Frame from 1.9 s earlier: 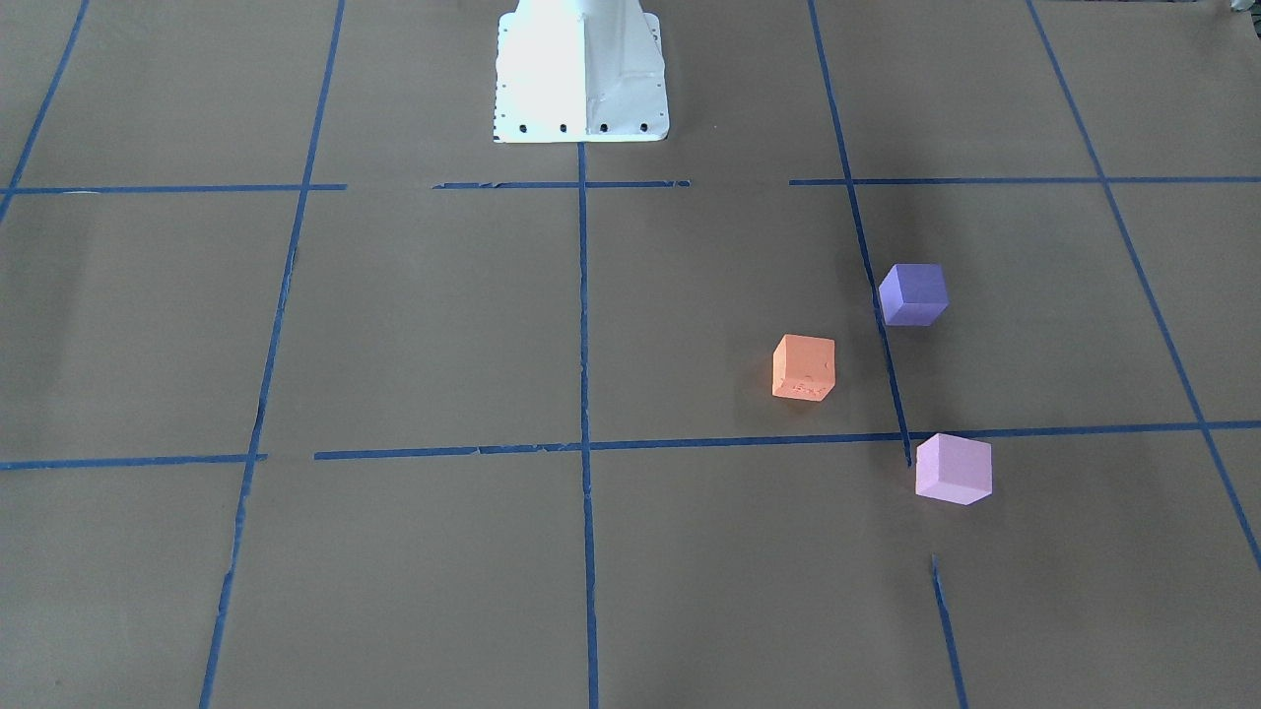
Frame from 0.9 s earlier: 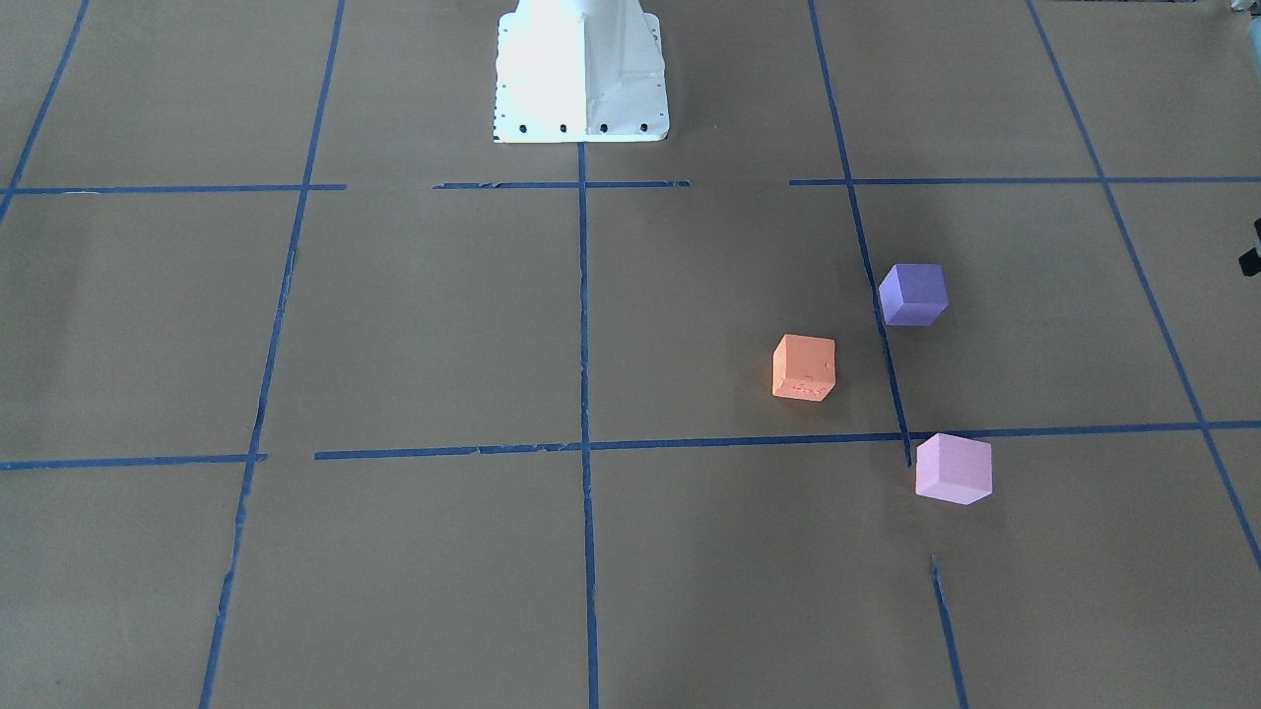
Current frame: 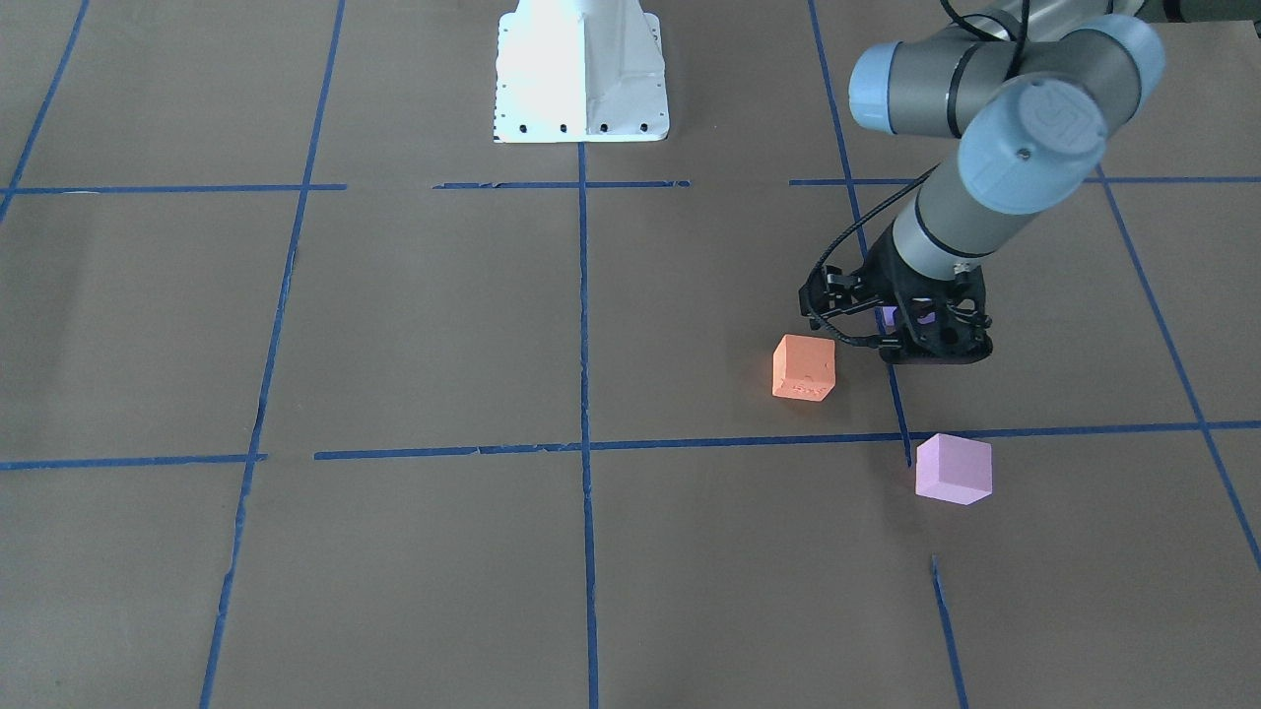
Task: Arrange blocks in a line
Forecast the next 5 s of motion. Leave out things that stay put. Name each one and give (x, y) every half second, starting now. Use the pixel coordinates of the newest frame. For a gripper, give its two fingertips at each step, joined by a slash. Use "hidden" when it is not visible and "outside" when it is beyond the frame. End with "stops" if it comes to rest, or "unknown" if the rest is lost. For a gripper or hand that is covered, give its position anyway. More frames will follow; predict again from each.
orange block: (804, 368) (804, 368) (804, 368) (804, 368) (804, 368) (831, 340) (862, 312) (922, 339) (983, 366) (995, 379) (975, 383)
robot's left gripper: (897, 325)/(819, 323) (845, 343)/(773, 346) (839, 368)/(770, 374) (836, 373)/(769, 378) (829, 374)/(769, 377) (826, 367)/(785, 368) (891, 306)/(844, 307) (1040, 312)/(990, 309) (1053, 374)/(1007, 372) (977, 382)/(936, 381) (970, 390)/(930, 388)

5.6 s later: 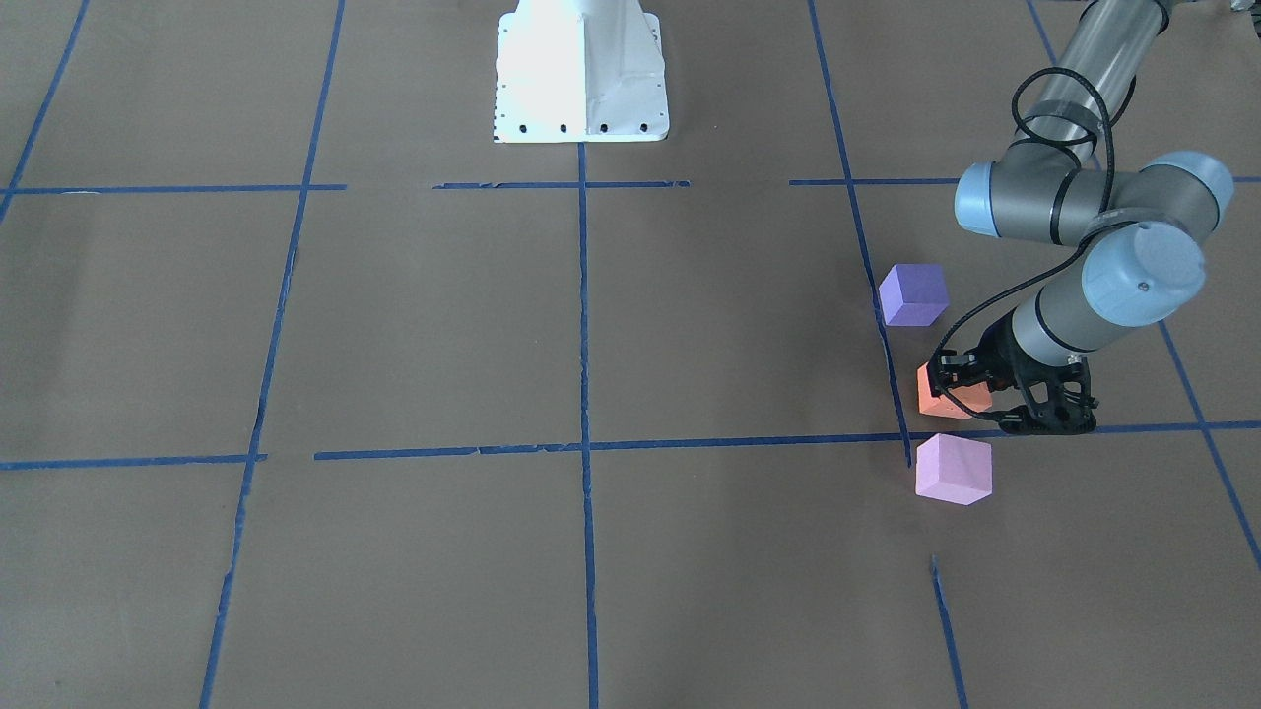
robot's left gripper: (971, 396)/(932, 395) (984, 394)/(919, 394) (988, 389)/(920, 387) (1116, 356)/(1033, 352) outside outside outside outside outside outside outside

